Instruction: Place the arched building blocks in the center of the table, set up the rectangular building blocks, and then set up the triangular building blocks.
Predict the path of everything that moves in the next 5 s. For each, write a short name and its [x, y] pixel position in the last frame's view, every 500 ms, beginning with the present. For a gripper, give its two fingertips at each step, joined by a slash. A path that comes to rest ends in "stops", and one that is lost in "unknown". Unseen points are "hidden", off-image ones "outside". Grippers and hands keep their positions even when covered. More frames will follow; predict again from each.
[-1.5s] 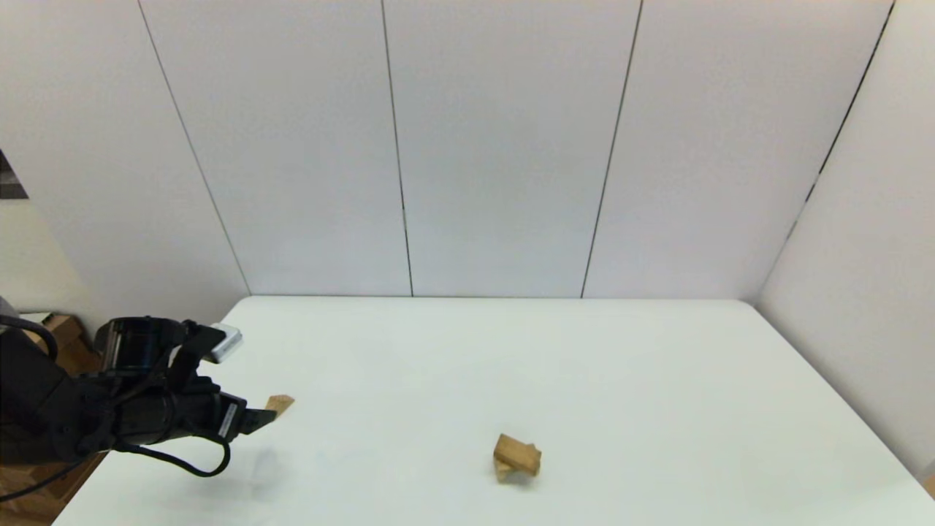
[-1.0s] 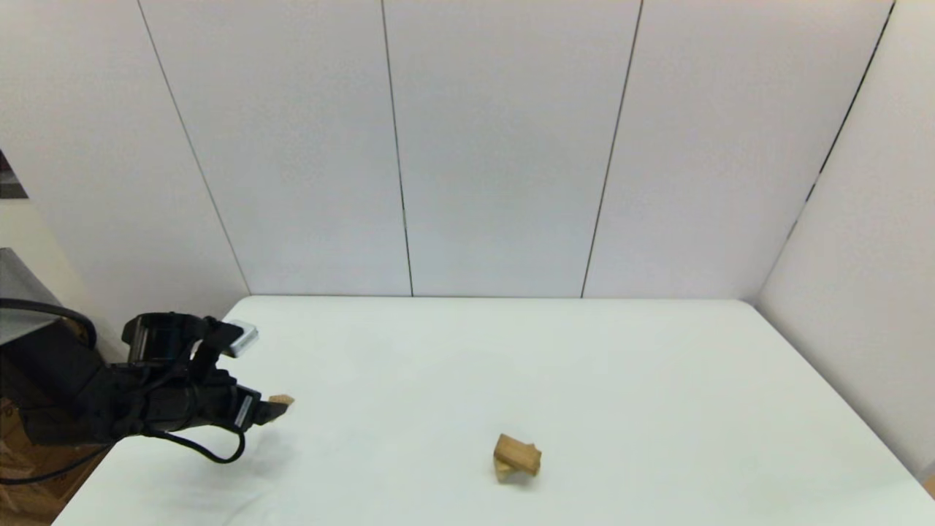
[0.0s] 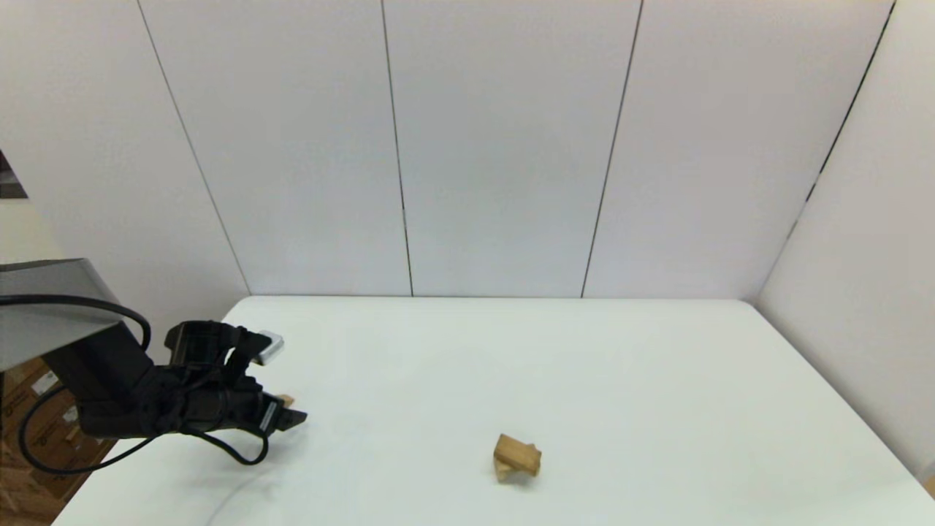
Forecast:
triangular wooden block: [278, 405] [277, 405] [277, 405] [276, 403] [282, 390] [328, 334] [400, 332] [445, 360] [491, 389] [507, 409] [518, 428]
robot's left gripper: [258, 399]/[303, 417] [255, 398]/[300, 415] [261, 399]/[295, 412] [271, 404]/[279, 407] [274, 390]/[282, 393] [321, 331]/[329, 336] [395, 328]/[402, 337] [442, 351]/[448, 362] [484, 387]/[489, 399] [505, 400]/[510, 412] [501, 423]/[506, 435]

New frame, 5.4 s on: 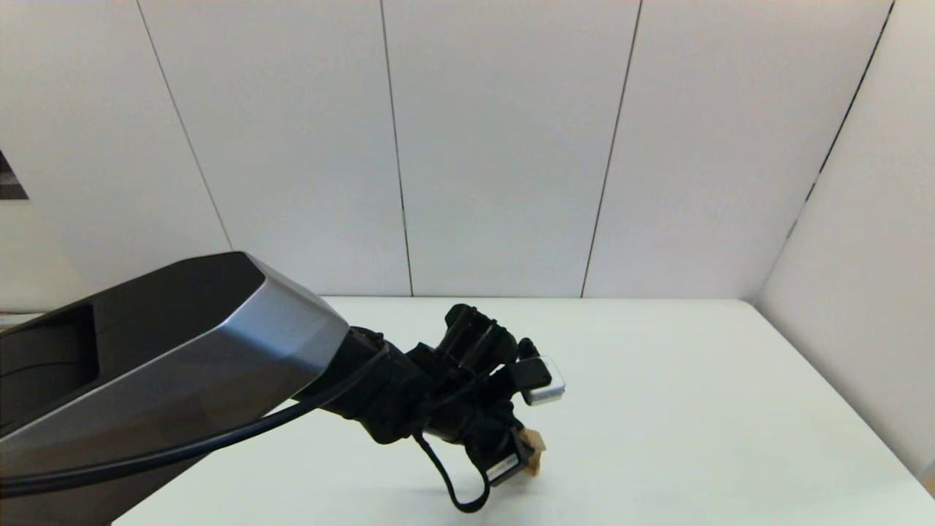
robot's left gripper: [518, 434]/[523, 446] [511, 437]/[516, 449] [514, 437]/[520, 450] [513, 440]/[518, 453] [512, 441]/[517, 453] [507, 429]/[521, 460] [509, 389]/[535, 440] [437, 287]/[483, 344] [212, 242]/[291, 297] outside/[43, 343] outside

